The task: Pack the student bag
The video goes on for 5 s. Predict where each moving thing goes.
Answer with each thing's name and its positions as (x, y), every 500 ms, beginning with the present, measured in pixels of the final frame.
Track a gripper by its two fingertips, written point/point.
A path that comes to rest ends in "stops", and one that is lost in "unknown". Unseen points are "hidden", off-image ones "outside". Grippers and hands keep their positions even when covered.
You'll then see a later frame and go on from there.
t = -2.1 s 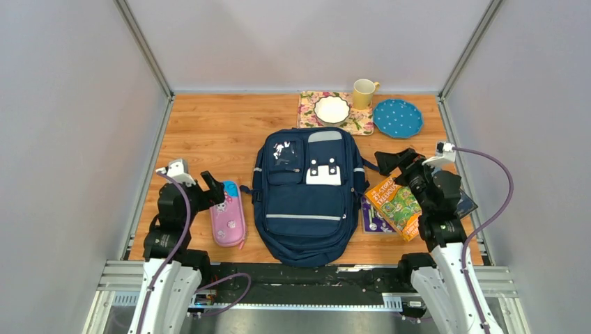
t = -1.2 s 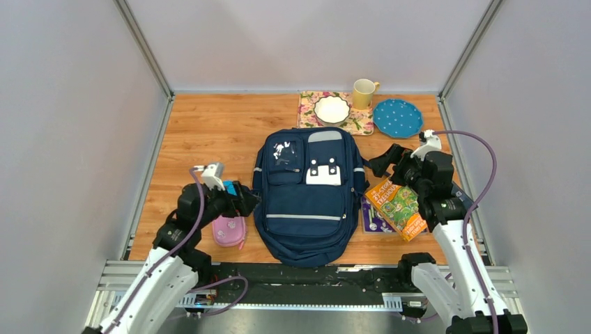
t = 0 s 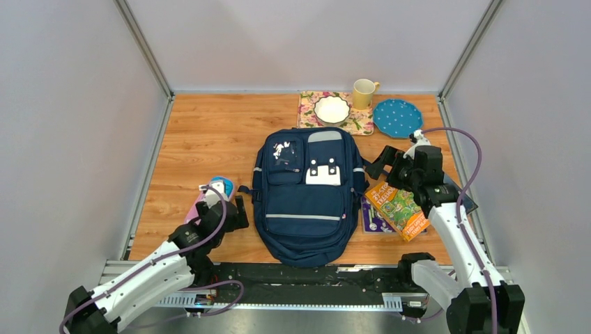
navy blue backpack: (307, 196) (307, 196) (307, 196) (307, 196) (307, 196) (307, 196) (307, 196) (307, 197) (307, 195) (300, 188) (293, 184)
robot's left gripper: (219, 216)/(243, 212) (219, 210)/(243, 206) (228, 212)/(250, 208) (220, 218)/(243, 212) (225, 208)/(246, 203) (252, 224)/(270, 222) (261, 229)/(271, 227) (262, 232)/(275, 231) (267, 237)/(268, 237) (243, 212)/(243, 212) (230, 209)/(247, 206)
robot's right gripper: (367, 168)/(389, 176) (365, 170)/(386, 178) (363, 173)/(384, 180) (360, 176)/(381, 185) (356, 179)/(376, 188) (353, 179)/(371, 187) (351, 178)/(369, 185) (350, 177)/(368, 185) (350, 177)/(368, 185) (351, 176)/(368, 183) (347, 172)/(363, 178)

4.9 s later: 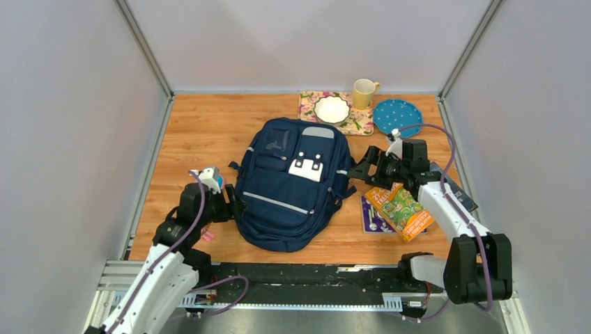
robot's left gripper: (228, 207)/(246, 205) (239, 225)/(253, 220) (254, 227)/(254, 227) (233, 204)/(244, 201) (235, 198)/(253, 197) (264, 235)/(282, 240) (258, 220)/(276, 220) (258, 222)/(277, 224) (280, 232)/(299, 239) (300, 227)/(318, 232) (323, 233)/(333, 234)
robot's right gripper: (348, 173)/(365, 180) (339, 167)/(355, 175) (343, 168)/(343, 168) (345, 186)/(345, 186) (348, 188)/(348, 188) (348, 187)/(348, 187) (348, 192)/(348, 192) (345, 199)/(345, 199) (342, 199)/(344, 201) (340, 209)/(342, 211) (341, 212)/(341, 212)

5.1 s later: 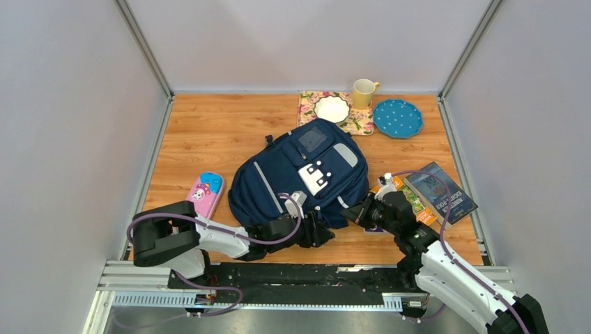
navy blue backpack: (299, 177) (298, 177) (298, 178) (300, 178) (301, 178) (301, 178) (301, 178) (301, 177) (301, 178) (296, 185) (283, 183)
robot's left gripper: (324, 232)/(334, 233) (317, 230)/(325, 228) (306, 229)/(317, 228) (310, 231)/(324, 231) (306, 230)/(309, 230) (298, 225)/(311, 227) (302, 225)/(311, 227) (306, 223)/(307, 223) (306, 227)/(306, 227) (313, 250)/(313, 250) (314, 231)/(314, 231)
robot's right gripper: (341, 212)/(341, 212) (339, 216)/(339, 216) (337, 218)/(337, 218) (335, 218)/(335, 218) (331, 220)/(331, 220) (330, 220)/(330, 220) (330, 219)/(330, 219) (330, 218)/(330, 218) (337, 210)/(337, 210) (344, 210)/(344, 210) (334, 184)/(338, 185)

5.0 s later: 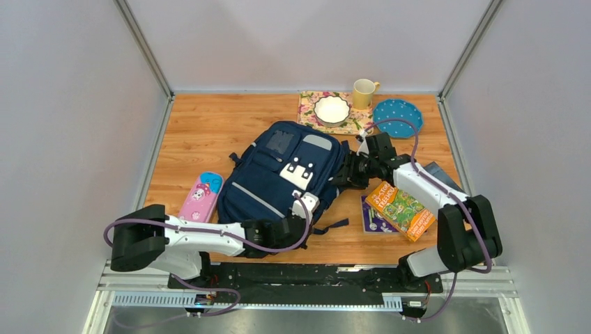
navy blue backpack: (282, 183) (284, 185) (287, 188) (289, 185) (290, 184) (293, 186) (295, 188) (286, 189) (263, 180) (249, 174) (249, 176)
pink pencil case: (200, 202) (200, 202) (200, 202) (200, 202) (200, 202) (200, 202) (200, 202) (200, 202) (193, 204) (185, 205) (184, 206)
robot's left gripper: (313, 230)/(313, 230) (317, 237)/(317, 237) (317, 237)/(317, 237) (302, 240)/(302, 240) (294, 249)/(294, 249) (308, 243)/(308, 243) (317, 245)/(317, 245) (311, 246)/(311, 246) (301, 230)/(301, 230) (273, 237)/(273, 237) (283, 233)/(283, 233)
robot's right gripper: (332, 181)/(341, 185) (329, 201)/(344, 209) (322, 204)/(330, 211) (333, 192)/(333, 192) (330, 183)/(342, 190) (333, 213)/(344, 221) (324, 215)/(333, 225) (317, 213)/(317, 213) (302, 196)/(302, 196) (294, 177)/(295, 177) (307, 178)/(321, 183)

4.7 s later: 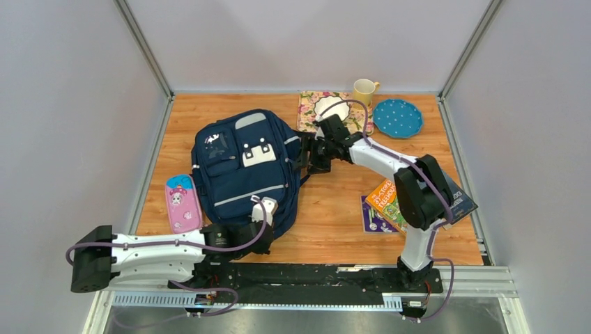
navy blue backpack: (247, 175) (252, 177) (255, 174) (258, 171) stops
robot's left gripper: (272, 238)/(272, 238) (289, 232)/(289, 232) (283, 235)/(283, 235) (253, 236)/(253, 236) (234, 228)/(234, 228) (232, 218)/(251, 223) (249, 206)/(268, 214) (304, 189)/(323, 202) (347, 181)/(362, 192) (366, 172)/(380, 182) (366, 186)/(378, 194)
robot's right gripper: (294, 167)/(308, 171) (293, 198)/(307, 204) (304, 194)/(304, 194) (310, 182)/(310, 182) (309, 178)/(309, 178) (308, 177)/(308, 177) (341, 161)/(358, 169) (414, 173)/(433, 195) (424, 203)/(439, 228) (424, 211)/(438, 236) (417, 197)/(431, 221)

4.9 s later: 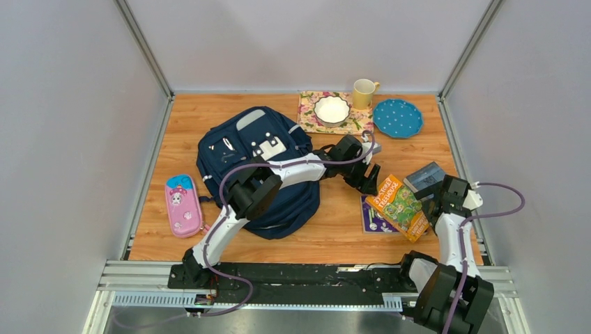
orange and green book: (400, 208) (387, 201) (382, 195) (372, 188) (359, 180) (349, 180) (341, 180) (336, 179) stops
purple book: (393, 213) (384, 210) (378, 207) stops
robot's left gripper: (364, 186)/(377, 195) (367, 187)/(378, 193) (370, 182)/(370, 182) (358, 177)/(358, 177) (341, 166)/(341, 167) (329, 168)/(331, 169) (290, 191)/(306, 196) (299, 174)/(310, 176) (310, 173)/(312, 173) (306, 175)/(308, 177) (300, 176)/(305, 180)
robot's right gripper: (419, 198)/(433, 222) (402, 192)/(415, 211) (401, 196)/(405, 201) (393, 190)/(394, 193) (379, 174)/(381, 177) (371, 174)/(373, 177) (363, 175)/(365, 177) (360, 174)/(361, 175) (358, 177)/(358, 176) (357, 176)/(357, 176) (358, 172)/(358, 171)

